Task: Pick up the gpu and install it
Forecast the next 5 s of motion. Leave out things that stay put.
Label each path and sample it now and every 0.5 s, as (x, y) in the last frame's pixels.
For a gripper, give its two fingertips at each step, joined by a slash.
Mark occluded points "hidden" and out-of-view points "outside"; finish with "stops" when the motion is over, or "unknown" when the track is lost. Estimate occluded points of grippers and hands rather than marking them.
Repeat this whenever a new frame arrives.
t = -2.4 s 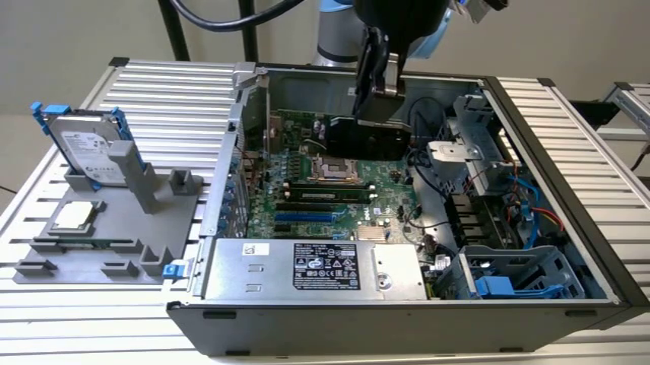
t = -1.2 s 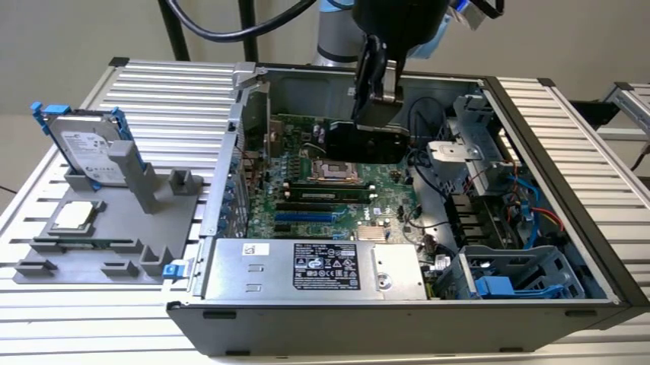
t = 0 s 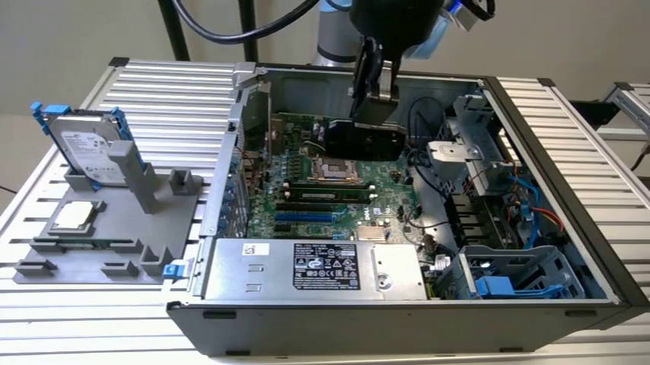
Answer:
graphics card with black cooler: (336, 137) (336, 138) (335, 140) (335, 141) (335, 143) (334, 145) (334, 146) stops
gripper: (357, 134)/(357, 134) (356, 135)/(356, 135) (356, 137)/(356, 137) (356, 139)/(356, 139) (355, 140)/(355, 140) (355, 142)/(355, 142) stops

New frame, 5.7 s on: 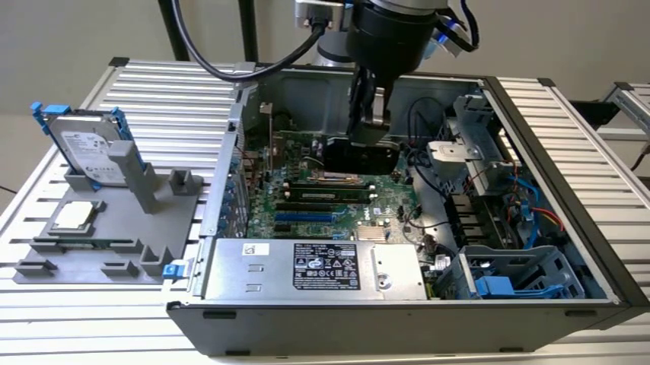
graphics card with black cooler: (333, 153) (333, 156) (332, 159) (332, 160) (332, 161) (331, 163) (331, 167) (329, 170) (325, 173) (322, 176) (320, 178)
gripper: (353, 150)/(353, 150) (353, 153)/(353, 153) (352, 157)/(352, 157) (352, 157)/(352, 157) (352, 158)/(352, 158) (351, 161)/(351, 161) (350, 165)/(350, 165) (349, 168)/(349, 168) (345, 172)/(345, 172) (341, 175)/(341, 175) (340, 176)/(340, 176)

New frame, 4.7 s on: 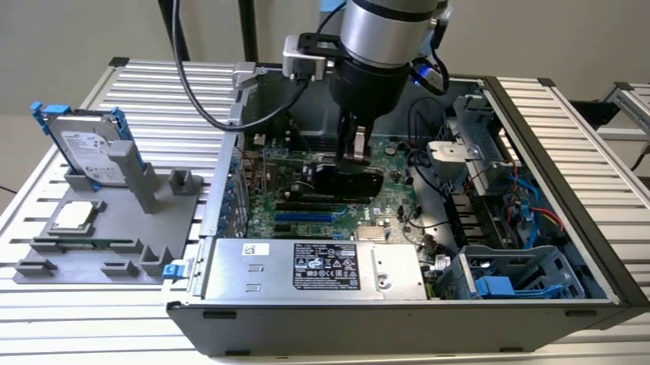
graphics card with black cooler: (321, 176) (319, 179) (316, 181) (314, 182) (312, 184) (310, 186) (308, 188) (307, 190) (305, 191) stops
gripper: (341, 176)/(341, 176) (339, 177)/(339, 177) (337, 179)/(337, 179) (335, 181)/(335, 181) (333, 182)/(333, 182) (331, 184)/(331, 184) (328, 186)/(328, 186) (326, 188)/(326, 188) (324, 190)/(324, 190) stops

